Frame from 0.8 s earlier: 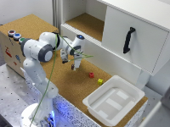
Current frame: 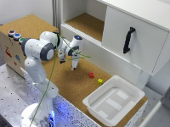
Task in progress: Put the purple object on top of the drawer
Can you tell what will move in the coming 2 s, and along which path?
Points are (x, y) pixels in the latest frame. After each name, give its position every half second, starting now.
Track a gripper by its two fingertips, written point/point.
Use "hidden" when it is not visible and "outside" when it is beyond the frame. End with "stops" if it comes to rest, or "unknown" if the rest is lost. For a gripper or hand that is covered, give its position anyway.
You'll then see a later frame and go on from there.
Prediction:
gripper: (74, 67)/(74, 61) (74, 65)/(74, 61) (74, 63)/(74, 60) (73, 52)/(71, 50) (62, 36)/(58, 34)

